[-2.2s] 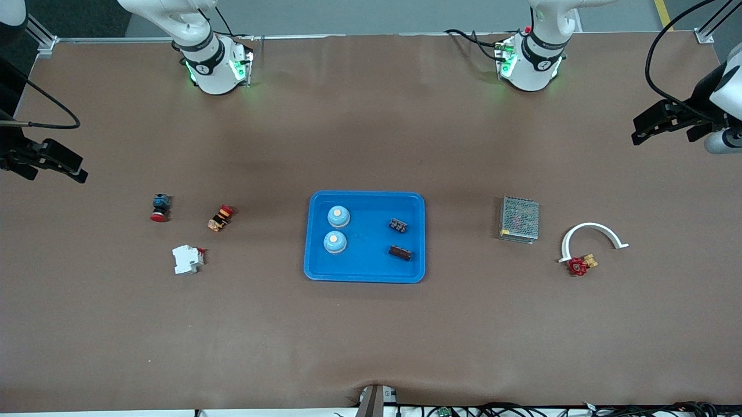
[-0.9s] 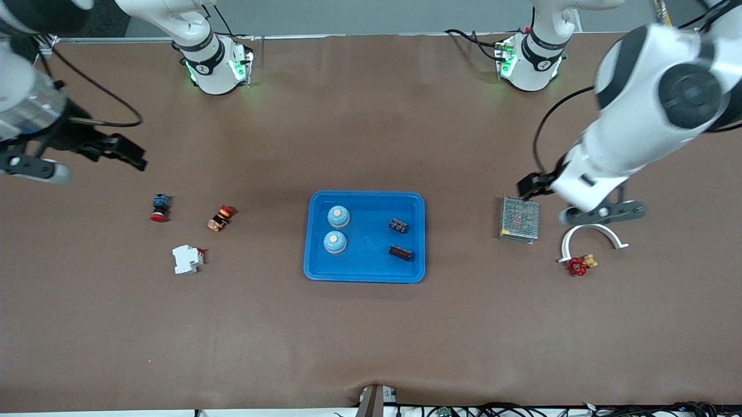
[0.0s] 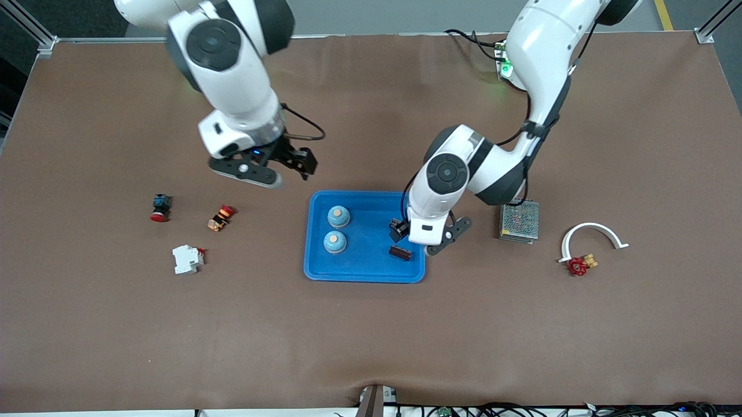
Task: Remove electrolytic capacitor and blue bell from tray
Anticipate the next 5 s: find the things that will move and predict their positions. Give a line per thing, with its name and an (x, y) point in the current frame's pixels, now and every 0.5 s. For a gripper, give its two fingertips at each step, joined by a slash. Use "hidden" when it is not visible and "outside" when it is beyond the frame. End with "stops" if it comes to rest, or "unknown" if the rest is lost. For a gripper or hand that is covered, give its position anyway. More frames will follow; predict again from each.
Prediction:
small black electrolytic capacitor: (399, 226) hidden hidden hidden hidden hidden hidden hidden hidden (565, 210) hidden
robot's left gripper: (399, 236)/(424, 216) (387, 234)/(403, 217) (390, 229)/(399, 219) (401, 227)/(408, 219) (441, 228)/(450, 219) (512, 217)/(523, 209) (548, 206)/(558, 199) (560, 206)/(569, 199) (559, 210)/(569, 203) (556, 222)/(583, 206) (523, 233)/(549, 212)
robot's right gripper: (268, 167)/(306, 176) (299, 189)/(335, 196) (328, 196)/(362, 198) (326, 207)/(358, 205) (323, 208)/(355, 206) (322, 211)/(352, 210) (323, 215)/(353, 213) (324, 216)/(353, 214) stops

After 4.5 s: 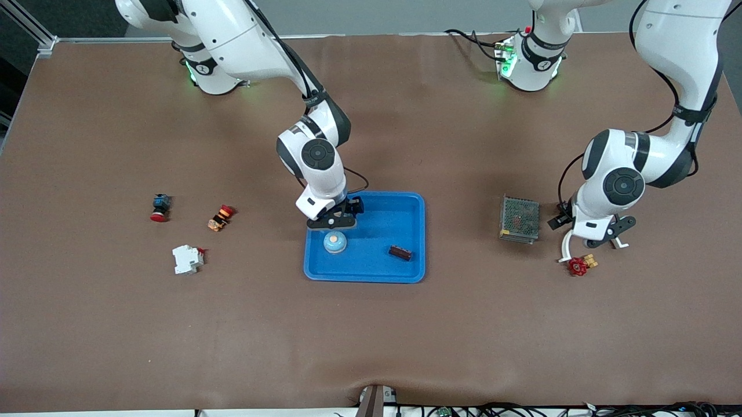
robot's left gripper: (556, 222)/(582, 206) (525, 232)/(552, 212) (462, 250)/(484, 226) (425, 258)/(441, 236) (399, 257)/(410, 242) (392, 260)/(402, 246) (392, 255)/(397, 248) (409, 259)/(414, 251) (479, 251)/(485, 242) (554, 241)/(562, 234) (587, 241)/(596, 235)
robot's right gripper: (324, 217)/(353, 216) (329, 219)/(349, 217) (330, 219)/(350, 218) (302, 224)/(324, 220) (244, 243)/(266, 234) (180, 262)/(199, 246) (148, 273)/(163, 254) (144, 275)/(157, 256) (149, 277)/(161, 259) (151, 278)/(164, 259) (143, 283)/(162, 256)

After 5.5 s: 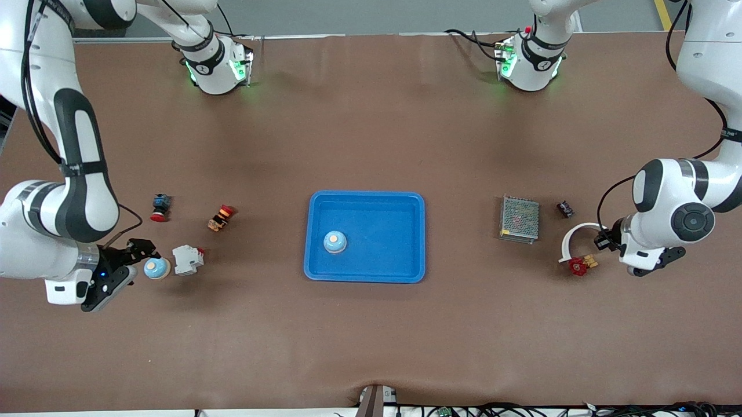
robot's left gripper: (600, 239)/(609, 234) (592, 238)/(601, 234) (588, 241)/(603, 233) (577, 250)/(604, 236) (566, 255)/(591, 239) (538, 257)/(562, 238) (502, 259)/(524, 238) (484, 260)/(507, 238) (489, 264)/(512, 241) (506, 267)/(532, 243) (545, 255)/(579, 235)
robot's right gripper: (133, 281)/(158, 256) (174, 268)/(208, 254) (234, 249)/(269, 248) (284, 242)/(318, 245) (298, 248)/(330, 251) (309, 244)/(341, 246) (313, 244)/(344, 245) stops

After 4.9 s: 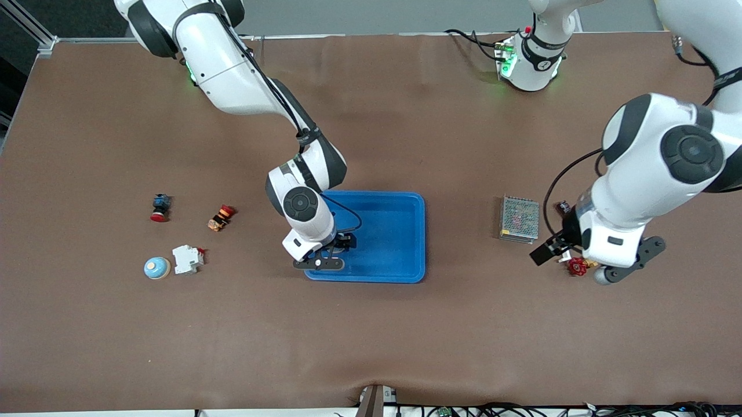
blue bell: (335, 242) (335, 242) (335, 242) hidden hidden hidden hidden hidden (172, 229) (174, 227) (177, 223)
robot's left gripper: (537, 259)/(569, 239) (570, 241)/(607, 225) (606, 218)/(651, 207) (637, 198)/(685, 189) (643, 188)/(694, 180) (662, 148)/(717, 145) (658, 129)/(710, 127) (647, 129)/(699, 128) (638, 128)/(690, 126) stops
robot's right gripper: (317, 247)/(347, 247) (321, 249)/(344, 249) (323, 249)/(342, 249) (324, 252)/(344, 251) (304, 260)/(325, 255) (252, 271)/(272, 259) (201, 279)/(217, 261) (168, 264)/(182, 246) (169, 244)/(183, 226) (167, 236)/(181, 220) (174, 233)/(187, 217)

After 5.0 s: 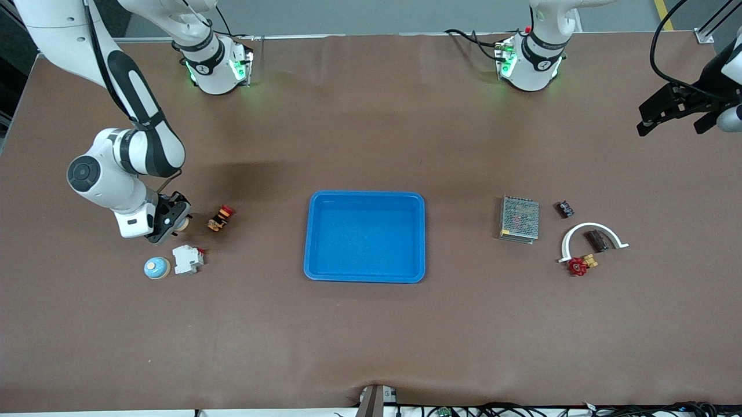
robot's right gripper: (175, 233)/(188, 217) (179, 232)/(192, 217) (182, 233)/(195, 217) (184, 233)/(196, 218) (185, 233)/(197, 218) (181, 236)/(199, 214) (178, 239)/(198, 215) (170, 236)/(194, 213) (165, 220)/(197, 206) (115, 202)/(155, 189) (73, 180)/(119, 174)

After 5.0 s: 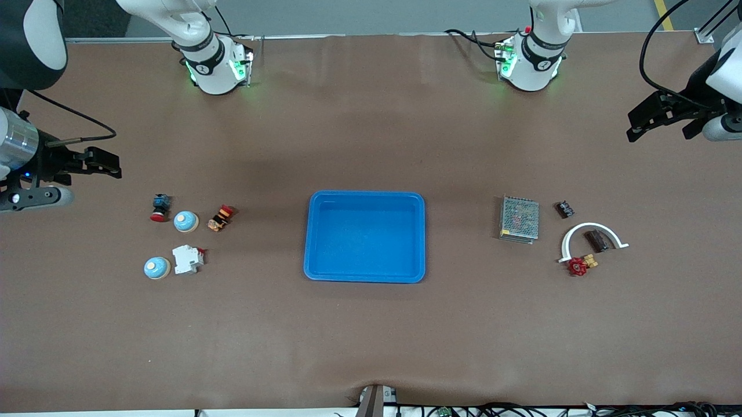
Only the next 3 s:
robot's right gripper: (73, 181)/(119, 174) (61, 170)/(110, 167) (53, 176)/(100, 176) (39, 173)/(86, 173) (32, 166)/(81, 166) stops

